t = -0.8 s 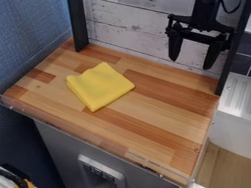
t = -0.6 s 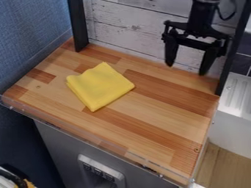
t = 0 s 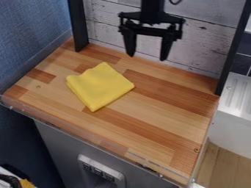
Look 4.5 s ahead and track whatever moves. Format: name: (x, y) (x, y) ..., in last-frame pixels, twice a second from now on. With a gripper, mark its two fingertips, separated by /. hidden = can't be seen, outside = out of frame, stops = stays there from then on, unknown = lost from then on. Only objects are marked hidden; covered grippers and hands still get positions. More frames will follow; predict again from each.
black robot gripper: (131, 56)/(162, 60) (109, 51)/(140, 53) (91, 47)/(123, 48) (98, 50)/(115, 50) (101, 68)/(109, 68) (99, 81)/(104, 81) (97, 87)/(102, 87) (99, 89)/(103, 89) (102, 84)/(107, 84) (104, 87)/(109, 87)

